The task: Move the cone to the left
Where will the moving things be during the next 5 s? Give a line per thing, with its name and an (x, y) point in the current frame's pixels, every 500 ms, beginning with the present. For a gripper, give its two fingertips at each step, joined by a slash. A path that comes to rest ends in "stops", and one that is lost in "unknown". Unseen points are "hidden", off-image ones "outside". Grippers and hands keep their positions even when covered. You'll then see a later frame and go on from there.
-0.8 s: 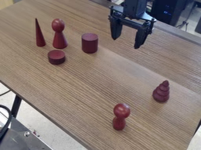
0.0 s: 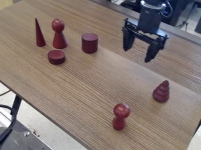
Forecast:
dark red tiered cone: (161, 92) (161, 92) (161, 92) (161, 91) (160, 90) (159, 90) (160, 84) (146, 60) (125, 37) (113, 38) (112, 39)
black robot gripper: (126, 51)/(146, 62) (134, 49)/(156, 61) (143, 55)/(166, 71) (145, 65)/(165, 79) (148, 75)/(165, 87) (150, 85)/(164, 96) (152, 83)/(165, 93) (139, 59)/(151, 67) (118, 39)/(130, 42) (107, 40)/(119, 43) (105, 41)/(118, 44)

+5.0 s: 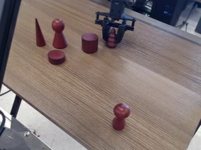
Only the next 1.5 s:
black robot gripper: (105, 41)/(118, 44) (104, 42)/(122, 45) (106, 33)/(128, 36) (112, 13)/(134, 16)

